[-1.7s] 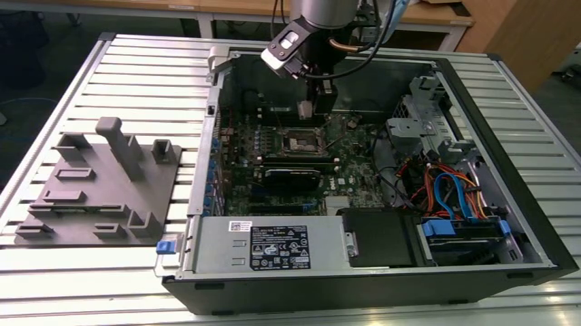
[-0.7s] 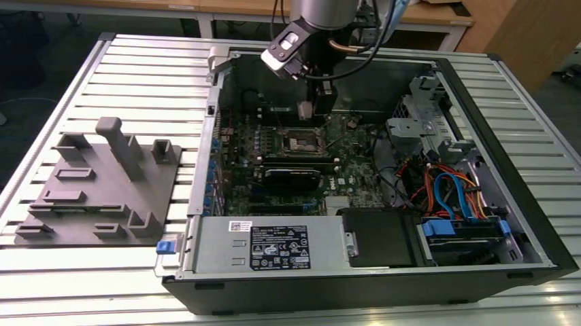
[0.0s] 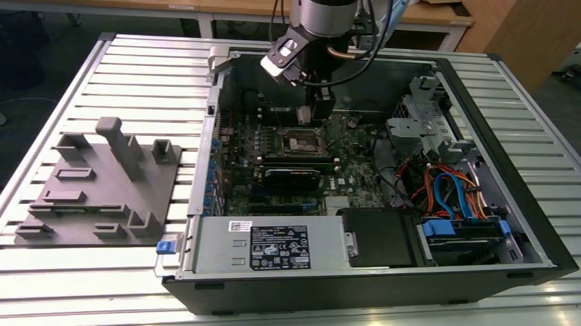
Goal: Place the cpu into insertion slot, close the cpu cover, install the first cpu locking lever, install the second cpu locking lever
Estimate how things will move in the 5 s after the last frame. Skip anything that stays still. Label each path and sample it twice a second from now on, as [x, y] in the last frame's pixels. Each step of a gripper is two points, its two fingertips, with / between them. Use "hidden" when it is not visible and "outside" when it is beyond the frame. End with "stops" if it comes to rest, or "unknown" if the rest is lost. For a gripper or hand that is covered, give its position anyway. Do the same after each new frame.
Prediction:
silver cpu chip: [307, 115] [306, 118] [305, 122] [304, 125] [303, 128] [303, 130] [302, 133] [302, 133] stops
gripper: [313, 132]/[309, 115] [312, 135]/[309, 118] [310, 139]/[307, 122] [308, 142]/[306, 125] [307, 145]/[305, 128] [307, 148]/[305, 131] [306, 149]/[304, 132] [306, 149]/[304, 132] stops

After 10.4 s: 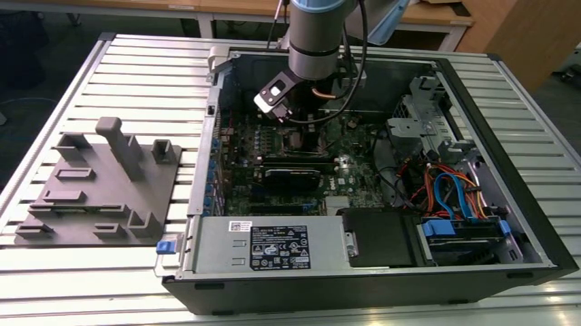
gripper: [303, 156]/[301, 138] [303, 156]/[301, 138] [304, 154]/[301, 135] [304, 150]/[302, 132] [304, 148]/[302, 135] [303, 144]/[303, 139] [303, 141]/[303, 141] stops

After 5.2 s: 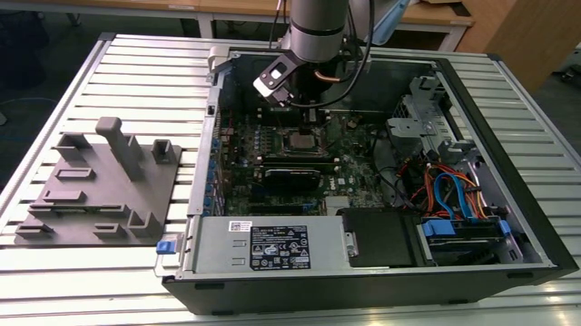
gripper: [303, 138]/[303, 138] [303, 138]/[303, 138] [303, 138]/[303, 138] [303, 138]/[303, 138] [304, 134]/[304, 134] [304, 132]/[304, 132] [304, 132]/[304, 132] [305, 131]/[304, 131] [305, 130]/[305, 130] [305, 128]/[305, 128] [306, 124]/[306, 124]

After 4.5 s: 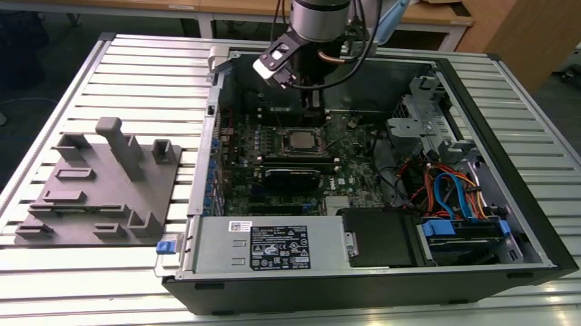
gripper: [305, 128]/[305, 128] [306, 124]/[306, 124] [307, 124]/[307, 124] [312, 124]/[312, 124] [318, 124]/[318, 124] [319, 124]/[319, 124] [321, 124]/[321, 124] [326, 125]/[326, 125] [333, 126]/[333, 126] [340, 126]/[340, 126] [345, 126]/[345, 126]

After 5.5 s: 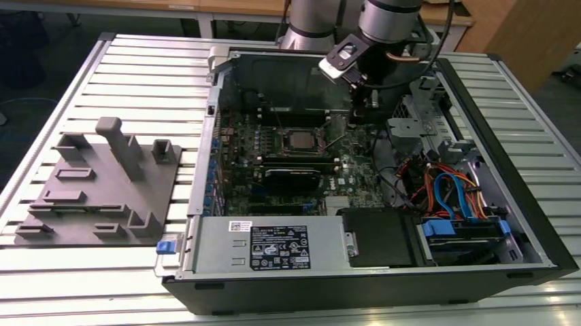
gripper: [351, 128]/[351, 128] [351, 131]/[351, 131] [349, 132]/[349, 132] [345, 132]/[345, 132] [343, 132]/[343, 132] [341, 132]/[341, 132] [340, 132]/[340, 132] stops

